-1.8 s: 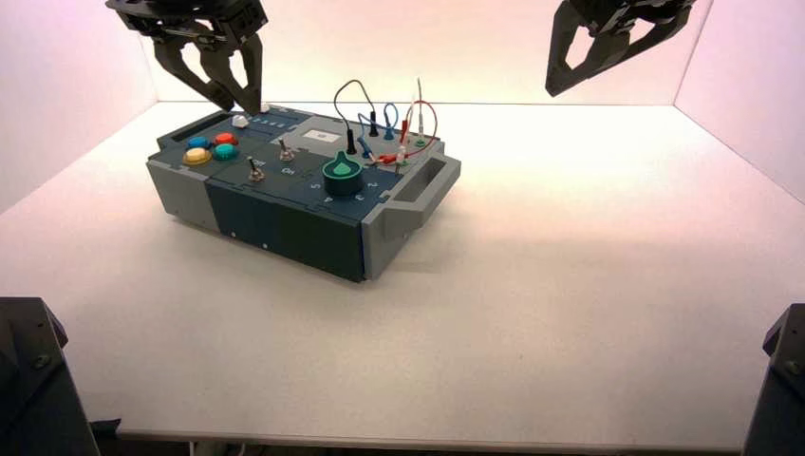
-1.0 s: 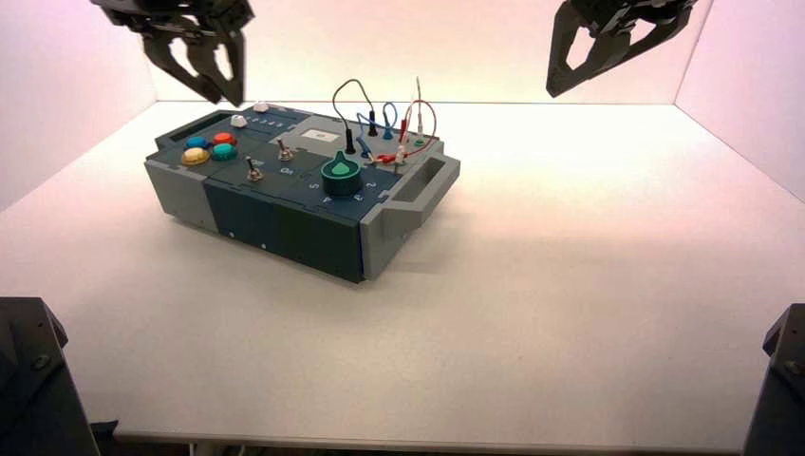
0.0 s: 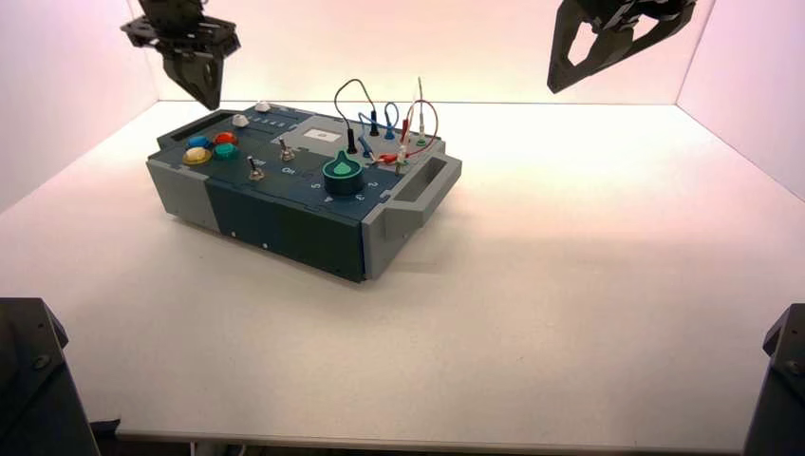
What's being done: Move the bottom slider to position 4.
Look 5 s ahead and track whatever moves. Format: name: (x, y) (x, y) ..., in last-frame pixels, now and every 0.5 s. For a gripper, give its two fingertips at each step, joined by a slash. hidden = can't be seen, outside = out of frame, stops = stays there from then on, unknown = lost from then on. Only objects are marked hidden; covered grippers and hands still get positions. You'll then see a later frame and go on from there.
white slider knob: (239, 121) (241, 121) (245, 121) (251, 123) (256, 124) (259, 125) stops
left gripper: (210, 110)/(216, 108) (224, 117)/(230, 115) (235, 122)/(241, 121) (239, 126)/(246, 124) (243, 128)/(249, 126) (247, 130)/(253, 129) (246, 116)/(252, 115) (253, 109)/(259, 108) (279, 125)/(286, 123) (275, 137)/(282, 136) (272, 137)/(278, 136)

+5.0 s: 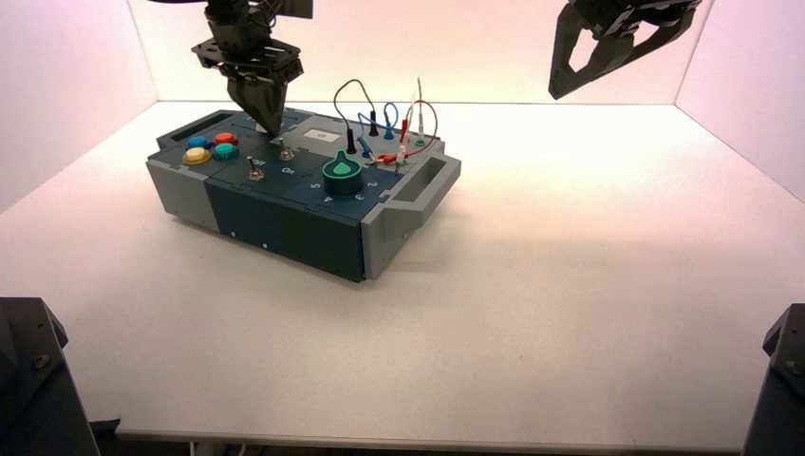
left gripper: (272, 137)/(278, 136) (272, 137)/(278, 136) (269, 136)/(275, 135) (255, 129)/(261, 127) (245, 110)/(251, 108) (236, 98)/(242, 97) (238, 117)/(244, 115) (241, 131)/(247, 130) (245, 132)/(251, 131) (247, 130)/(253, 129) (251, 108)/(257, 106)

